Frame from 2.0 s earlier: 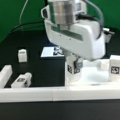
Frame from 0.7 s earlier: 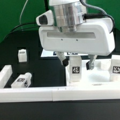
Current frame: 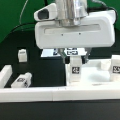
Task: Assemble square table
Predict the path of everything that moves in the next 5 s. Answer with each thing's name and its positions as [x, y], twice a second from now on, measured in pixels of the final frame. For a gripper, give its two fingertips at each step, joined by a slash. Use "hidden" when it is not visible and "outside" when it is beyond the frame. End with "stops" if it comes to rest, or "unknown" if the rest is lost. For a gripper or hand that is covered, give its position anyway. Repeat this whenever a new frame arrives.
gripper: [70, 63]/[81, 63] [72, 63]/[79, 65] [75, 62]/[77, 66] [67, 62]/[82, 67] [64, 65]/[87, 65] [69, 65]/[83, 66] [73, 65]/[81, 67] [76, 65]/[77, 69] [72, 65]/[84, 69] [65, 67]/[87, 67] [66, 67]/[86, 67]

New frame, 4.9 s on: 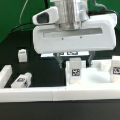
white table leg: [75, 70] [75, 70] [75, 70] [75, 71] [74, 71] [73, 71] [73, 71] stops
gripper: [65, 67]/[86, 67] [70, 67]/[79, 68] [74, 65]/[76, 69] [76, 65]/[74, 69] [76, 65]/[71, 69] [76, 63]/[69, 69] [84, 48]/[77, 56] [85, 48]/[79, 56] [96, 42]/[95, 48] [88, 50]/[87, 56] [85, 60]/[83, 68]

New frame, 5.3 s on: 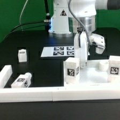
white square tabletop: [92, 75] [90, 73] [85, 72] [82, 69] [84, 66] [83, 64] [77, 63] [78, 62] [78, 62] [77, 64] [81, 68]
white table leg: [72, 71] [67, 69] [75, 67] [88, 63] [104, 58] [107, 54] [99, 49] [101, 44] [101, 42] [99, 43] [100, 45]
white table leg: [114, 69] [109, 69] [108, 63] [105, 55] [99, 47] [88, 43] [71, 41] [66, 39] [63, 38] [62, 41] [63, 45]
gripper: [84, 62]/[84, 66] [84, 64]/[84, 64] [66, 62]/[66, 62] [59, 63]/[60, 63] [58, 64]/[59, 64] [61, 66]/[62, 66] [67, 71]/[68, 70] [68, 70]/[68, 70] [74, 72]/[75, 71] [78, 76]/[78, 75] [80, 79]/[81, 78]

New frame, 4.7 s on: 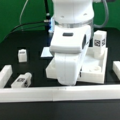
white square tabletop: [78, 66] [82, 69] [82, 70] [84, 73] [93, 73] [94, 74] stops
white table leg: [100, 43] [100, 46] [100, 47] [97, 53] [105, 52] [106, 54] stops
white table leg: [62, 42] [63, 47] [64, 49] [63, 55] [71, 54] [72, 55] stops
gripper: [77, 77]/[78, 76] [85, 80]/[85, 79] [83, 81]/[83, 80] [88, 80]/[88, 79] [99, 81]/[99, 80] [101, 83]/[101, 83] [99, 85]/[96, 77] [85, 82]/[92, 71] [59, 72]/[80, 65] [54, 72]/[78, 66] [37, 71]/[60, 70]

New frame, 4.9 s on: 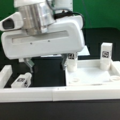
white table leg: [22, 82] [22, 82] [21, 83] [19, 83] [19, 83] [24, 84] [29, 84] [29, 84] [29, 84] [30, 83] [33, 80]
gripper: [37, 71]/[60, 69] [30, 74]/[50, 75] [22, 76]/[42, 77] [15, 78]/[35, 78] [13, 79]/[33, 80] [21, 80]/[25, 80] [24, 80]/[24, 80] [30, 81]/[39, 81] [18, 77]/[39, 78] [26, 84]/[47, 85] [31, 84]/[40, 84]

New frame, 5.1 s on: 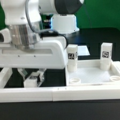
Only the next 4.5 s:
white table leg: [34, 79] [32, 63] [35, 60] [37, 56] [39, 59] stops
gripper: [29, 81]/[38, 82] [29, 63]/[37, 63] [31, 56]/[39, 56] [33, 54]/[40, 54] [35, 59]/[42, 59] [32, 58]/[47, 58] [31, 59]/[48, 58] [31, 60]/[48, 59] [29, 59]/[46, 58] [30, 58]/[47, 58]

